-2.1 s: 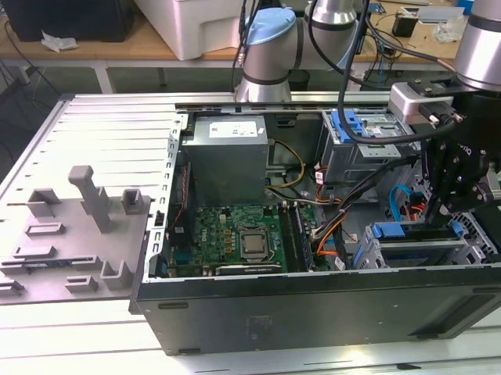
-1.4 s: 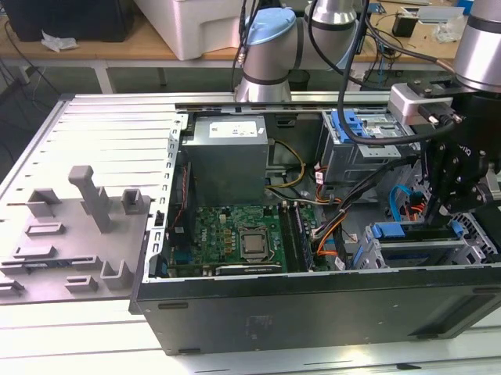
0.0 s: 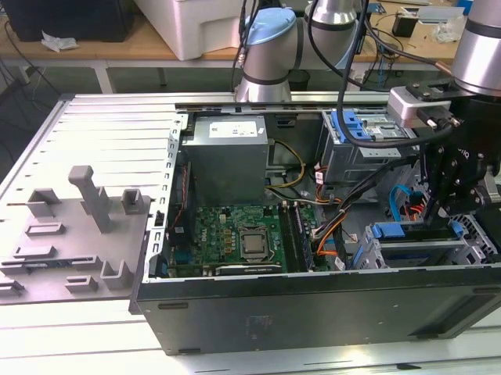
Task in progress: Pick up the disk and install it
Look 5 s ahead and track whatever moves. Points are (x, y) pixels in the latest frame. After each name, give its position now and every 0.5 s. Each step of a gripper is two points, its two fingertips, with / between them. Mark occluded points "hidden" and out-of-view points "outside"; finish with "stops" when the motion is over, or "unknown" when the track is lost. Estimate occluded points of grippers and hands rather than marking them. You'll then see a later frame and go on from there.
gripper: (434, 218)/(437, 222) (434, 218)/(437, 222) (434, 218)/(437, 222) (433, 218)/(437, 222) (430, 213)/(441, 227) (431, 211)/(441, 226) (433, 204)/(444, 219) (434, 198)/(445, 212) (431, 190)/(442, 204) (429, 187)/(439, 200) (428, 186)/(439, 200)

